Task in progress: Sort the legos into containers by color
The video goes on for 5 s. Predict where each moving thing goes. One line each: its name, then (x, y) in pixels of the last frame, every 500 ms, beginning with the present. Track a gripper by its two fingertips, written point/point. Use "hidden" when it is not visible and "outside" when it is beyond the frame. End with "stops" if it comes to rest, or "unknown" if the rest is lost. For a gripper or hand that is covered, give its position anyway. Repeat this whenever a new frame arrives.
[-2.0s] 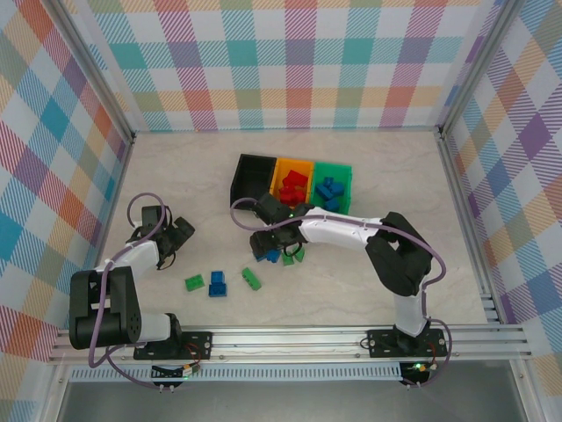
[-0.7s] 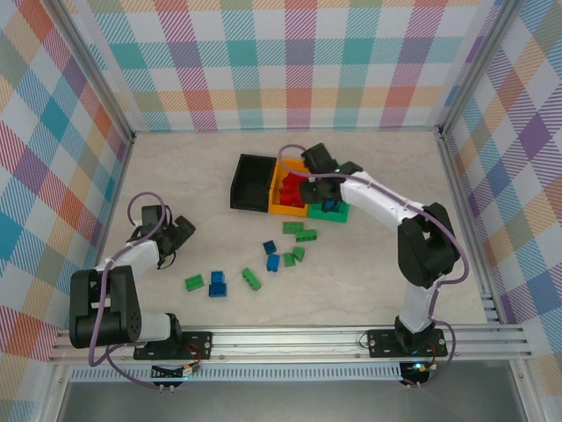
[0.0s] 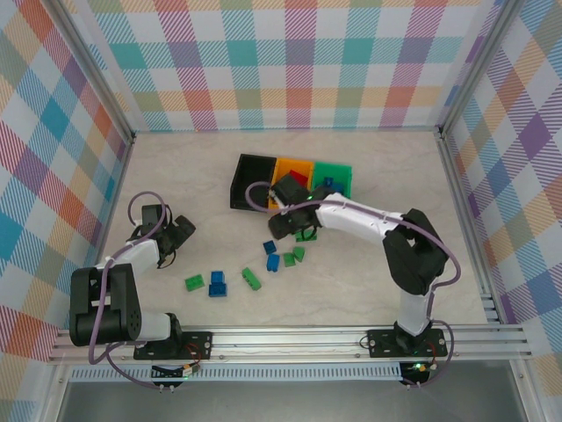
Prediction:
square blue lego brick: (270, 247) hidden hidden hidden hidden (322, 201) (322, 201) (322, 201) (322, 201) hidden (322, 201)
robot's right gripper: (278, 229)/(294, 222) (263, 251)/(277, 243) (266, 246)/(274, 243) (316, 193)/(327, 191) (280, 239)/(297, 230) (260, 267)/(276, 254) (262, 268)/(277, 254) (267, 273)/(281, 258) (266, 270)/(274, 260) (302, 208)/(315, 204) (310, 199)/(329, 196)

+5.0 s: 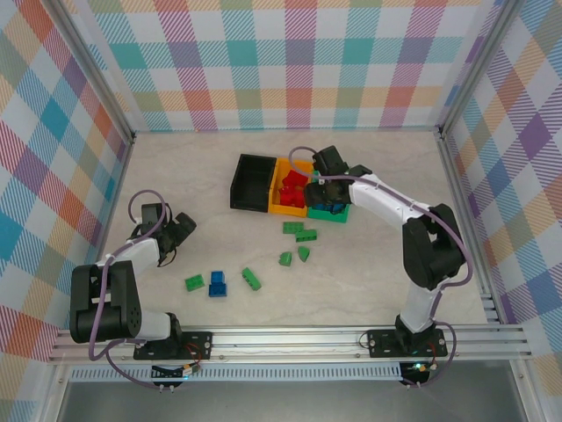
small blue lego brick: (217, 277) (217, 277) hidden hidden hidden hidden hidden (324, 192) stops
robot's right gripper: (310, 199)/(329, 196) (253, 261)/(268, 249) (216, 279)/(234, 265) (207, 286)/(224, 271) (218, 281)/(228, 272) (275, 211)/(287, 207) (318, 187)/(337, 186) (272, 222)/(290, 211) (234, 296)/(242, 275) (219, 298)/(226, 276) (223, 298)/(226, 288)

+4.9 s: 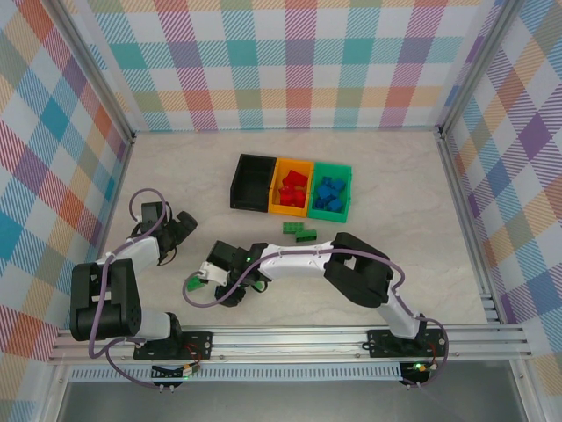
robot's left gripper: (170, 245)/(190, 224) (170, 245)/(190, 224) (170, 245)/(191, 224) (170, 244)/(191, 224) (188, 237)/(208, 218) (208, 258)/(232, 244) (220, 289)/(246, 279) (244, 277)/(272, 276) (241, 284)/(266, 281) (234, 285)/(252, 278) (241, 283)/(255, 276)
robot's right gripper: (223, 300)/(227, 288) (236, 267)/(242, 258) (317, 191)/(328, 191) (322, 192)/(342, 192) (298, 230)/(317, 222) (302, 233)/(322, 225) (303, 233)/(323, 227) (305, 231)/(326, 225) (310, 226)/(332, 220) stops

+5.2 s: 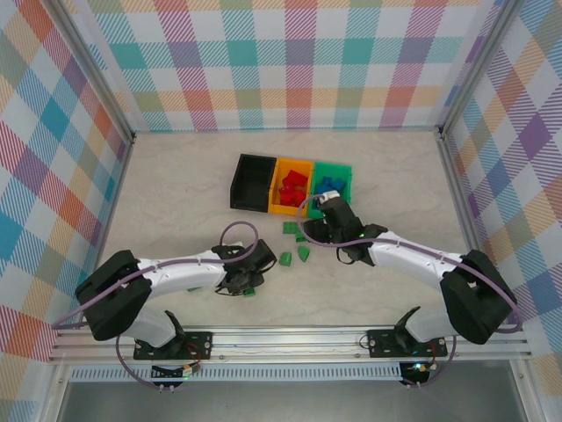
long green lego brick: (248, 286) (256, 280) (256, 273) (254, 224) (248, 182) (244, 168) hidden hidden (261, 182) stops
robot's left gripper: (241, 282)/(253, 277) (250, 276)/(257, 274) (250, 266)/(257, 265) (246, 220)/(254, 218) (246, 172)/(253, 171) (250, 169)/(257, 167) (248, 175)/(269, 171) (258, 203)/(281, 204) (271, 238)/(293, 244) (280, 255)/(301, 263) (277, 257)/(297, 262)

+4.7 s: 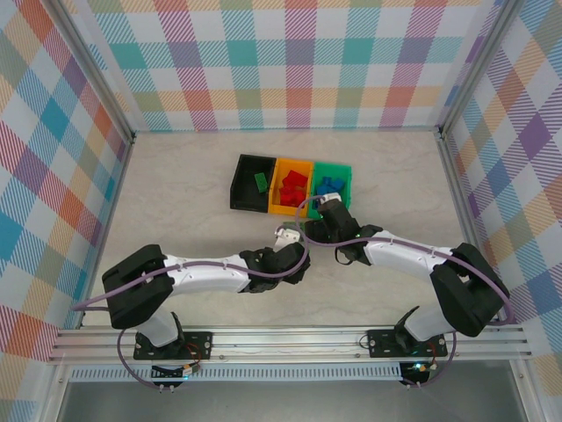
robot's left gripper: (278, 256)/(299, 262) (272, 258)/(292, 260) (271, 259)/(290, 260) (267, 260)/(284, 262) (267, 261)/(284, 264) (268, 261)/(283, 263) (272, 260)/(281, 261) (269, 251)/(277, 252) (258, 231)/(266, 231) (249, 196)/(257, 196) (246, 176)/(254, 175)

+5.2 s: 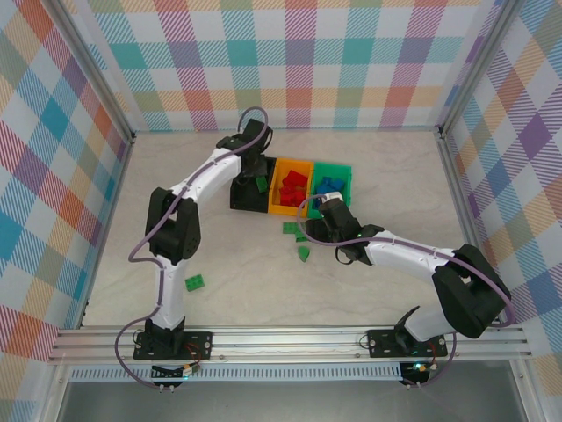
robot's left gripper: (245, 169)/(255, 169) (239, 175)/(257, 176) (246, 202)/(264, 202) (267, 229)/(284, 232) (288, 250)/(305, 256) (295, 250)/(311, 257) (295, 252)/(310, 258) (292, 248)/(307, 252) (294, 247)/(307, 250) (294, 247)/(304, 249) (285, 235)/(295, 237)
robot's right gripper: (312, 225)/(334, 221) (312, 225)/(334, 221) (311, 225)/(334, 221) (312, 224)/(335, 221) (320, 220)/(343, 220) stops

